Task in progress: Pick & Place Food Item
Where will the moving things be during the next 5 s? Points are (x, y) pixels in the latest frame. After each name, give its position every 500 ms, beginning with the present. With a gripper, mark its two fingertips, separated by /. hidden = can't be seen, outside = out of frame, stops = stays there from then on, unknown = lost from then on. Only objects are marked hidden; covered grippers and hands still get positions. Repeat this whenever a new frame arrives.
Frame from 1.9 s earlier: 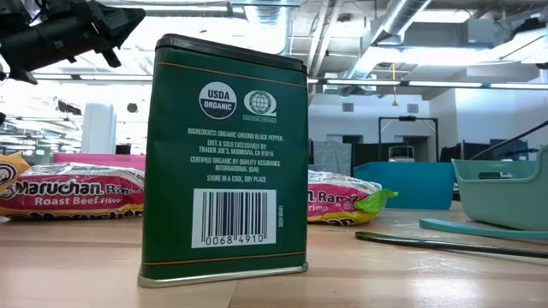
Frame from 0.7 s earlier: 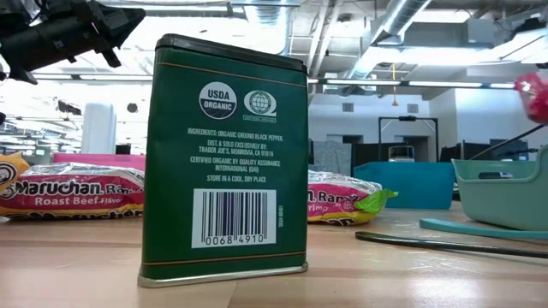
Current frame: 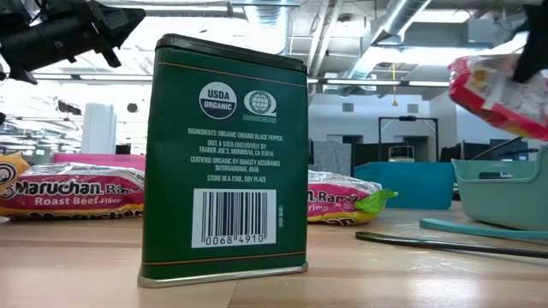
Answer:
red ramen packet: (507, 96) (445, 83) (409, 82) (373, 81) (332, 75) (308, 73) (295, 77) (285, 81) hidden hidden hidden
robot's left gripper: (146, 13)/(146, 13) (146, 13)/(146, 13) (146, 13)/(146, 13) (148, 16)/(148, 16) (148, 18)/(148, 18) (153, 26)/(153, 26) (175, 47)/(175, 47) (208, 69)/(208, 69) (228, 74)/(228, 71) (231, 78)/(233, 67) (236, 77)/(239, 65)
robot's right gripper: (517, 81)/(517, 81) (457, 71)/(457, 71) (419, 67)/(419, 67) (387, 76)/(387, 76) (335, 70)/(335, 70) (318, 71)/(318, 71) (308, 64)/(308, 64) (294, 86)/(294, 86) (285, 86)/(285, 86) (281, 86)/(281, 86) (277, 88)/(277, 88)

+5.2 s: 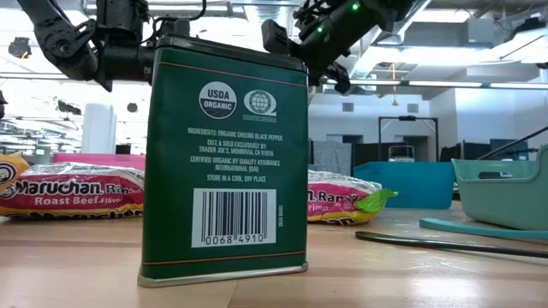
robot's right gripper: (276, 88)/(276, 88) (273, 85)/(273, 85) (273, 83)/(273, 83) (276, 81)/(276, 81) (273, 80)/(273, 80) (271, 81)/(271, 81) (272, 83)/(272, 83) (272, 83)/(272, 83) (272, 83)/(272, 83) (269, 84)/(279, 89) (287, 72)/(296, 76)

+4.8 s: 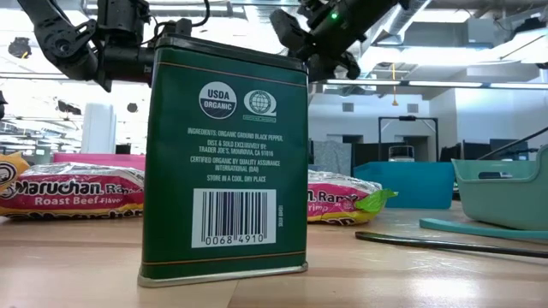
red ramen packet: hidden hidden hidden hidden hidden (166, 146) (153, 150) (150, 153) (149, 155) stops
robot's left gripper: (237, 75)/(237, 74) (230, 71)/(230, 70) (203, 75)/(203, 75) (181, 104)/(182, 104) (162, 123)/(162, 123) (158, 124)/(159, 124) (142, 128)/(143, 128) (137, 136)/(138, 136) (134, 128)/(135, 128) (137, 132)/(137, 132) (136, 140)/(139, 140)
robot's right gripper: (280, 80)/(289, 84) (303, 74)/(313, 75) (308, 77)/(317, 78) stops

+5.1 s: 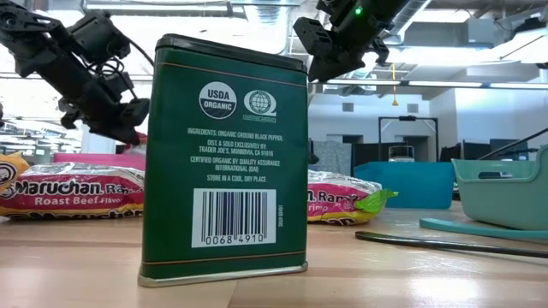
red ramen packet: (148, 159) (146, 162) (146, 162) (145, 163) (138, 166) stops
robot's left gripper: (134, 142)/(138, 142) (133, 144)/(144, 144) (129, 141)/(143, 141) (131, 137)/(145, 136) (142, 124)/(154, 120) (170, 106)/(174, 100) (174, 101)/(177, 93) (177, 106)/(180, 99) (181, 99)/(183, 91) (200, 72)/(197, 64) (226, 85)/(224, 79)
robot's right gripper: (309, 80)/(318, 80) (309, 80)/(318, 80) (309, 80)/(318, 81) (309, 80)/(318, 81) (309, 80)/(318, 81) (311, 82)/(320, 82) (313, 95)/(320, 95) (299, 90)/(303, 93) (303, 103)/(307, 105) (306, 105)/(311, 106) (312, 111)/(318, 111)

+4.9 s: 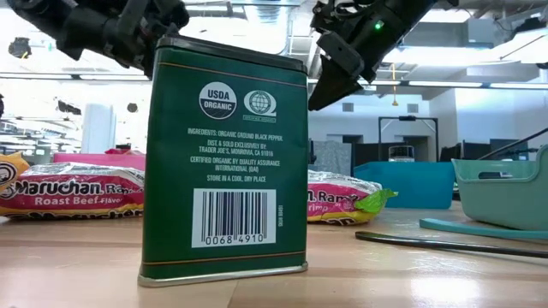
robot's left gripper: (223, 82)/(221, 76) (231, 80)/(228, 76) (232, 74)/(228, 69) (228, 90)/(220, 80) (213, 118)/(205, 106) (215, 147)/(209, 141) (220, 176)/(216, 173) (224, 180)/(220, 177) (227, 168)/(223, 160) (233, 168)/(234, 162) (239, 194)/(242, 197)

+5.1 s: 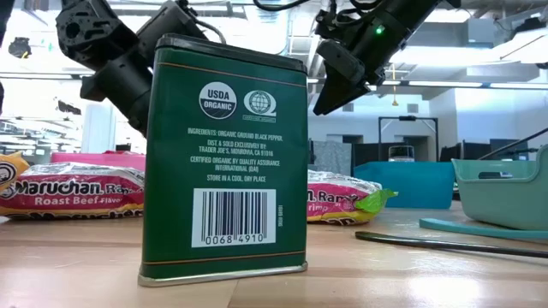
robot's left gripper: (237, 201)/(239, 206) (240, 199)/(243, 203) (243, 197)/(246, 199) (244, 196)/(246, 198) (244, 196)/(246, 198) (244, 196)/(246, 198) (248, 181)/(251, 179) (249, 144)/(252, 138) (252, 123)/(256, 116) (253, 127)/(256, 120) (252, 129)/(254, 121)
robot's right gripper: (315, 113)/(321, 112) (315, 113)/(321, 112) (315, 113)/(320, 112) (314, 112)/(320, 112) (314, 112)/(320, 112) (314, 112)/(320, 112) (314, 112)/(320, 111) (312, 110)/(318, 110) (312, 110)/(318, 110) (299, 102)/(306, 102) (302, 129)/(308, 129)

